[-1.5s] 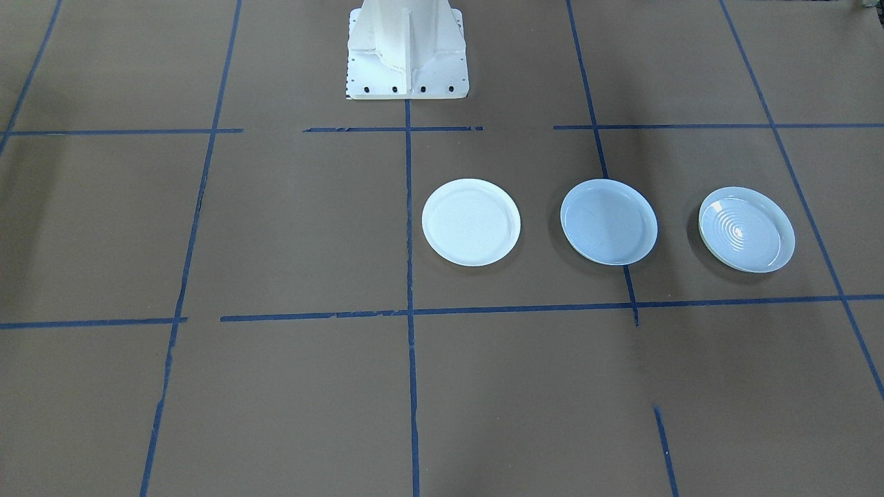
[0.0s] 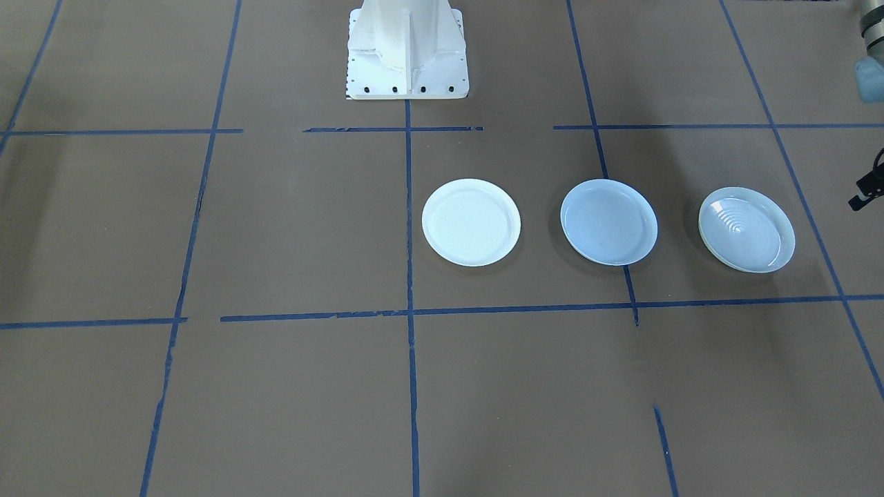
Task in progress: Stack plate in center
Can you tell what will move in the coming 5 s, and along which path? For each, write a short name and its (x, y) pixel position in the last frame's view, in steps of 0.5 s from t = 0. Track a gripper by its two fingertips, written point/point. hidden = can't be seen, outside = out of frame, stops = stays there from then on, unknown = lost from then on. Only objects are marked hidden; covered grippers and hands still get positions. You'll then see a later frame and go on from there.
light blue plate: (746, 229) (746, 229) (746, 229) (745, 228) (743, 226) (740, 224) (729, 219) (687, 219) (633, 222) (609, 222) (609, 222)
black gripper: (849, 203)/(855, 210) (817, 207)/(822, 214) (784, 212)/(790, 219) (778, 214)/(783, 220) (776, 215)/(781, 221) (774, 216)/(778, 221) (763, 206)/(768, 213) (721, 202)/(725, 209) (665, 198)/(670, 206) (632, 188)/(638, 196) (581, 192)/(587, 200)

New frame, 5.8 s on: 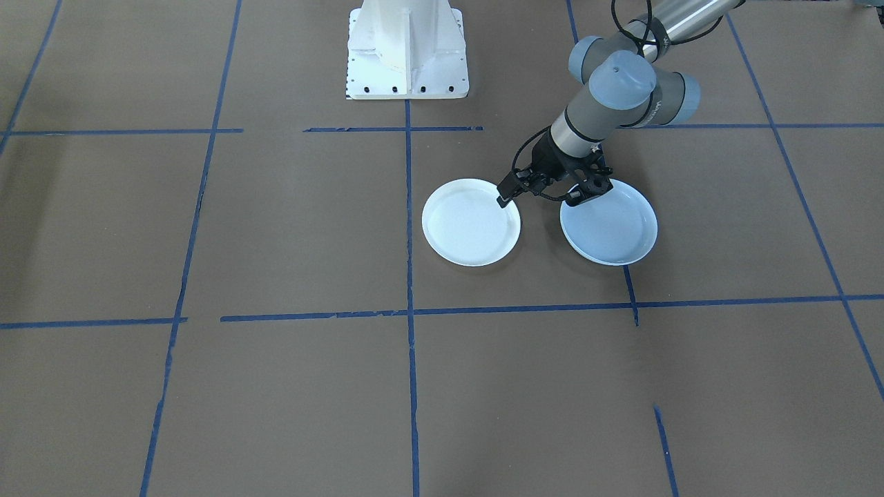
white plate: (471, 222) (471, 222) (478, 215) (488, 203) (516, 199) (562, 203) (609, 206) (613, 217) stops
black gripper: (497, 199)/(503, 207) (497, 201)/(502, 209) (509, 194)/(512, 202) (527, 183)/(530, 190) (558, 179)/(561, 186) (605, 184)/(608, 191) (652, 189)/(655, 196) (669, 190)/(674, 198) (746, 188)/(752, 198) (819, 188)/(825, 197) outside

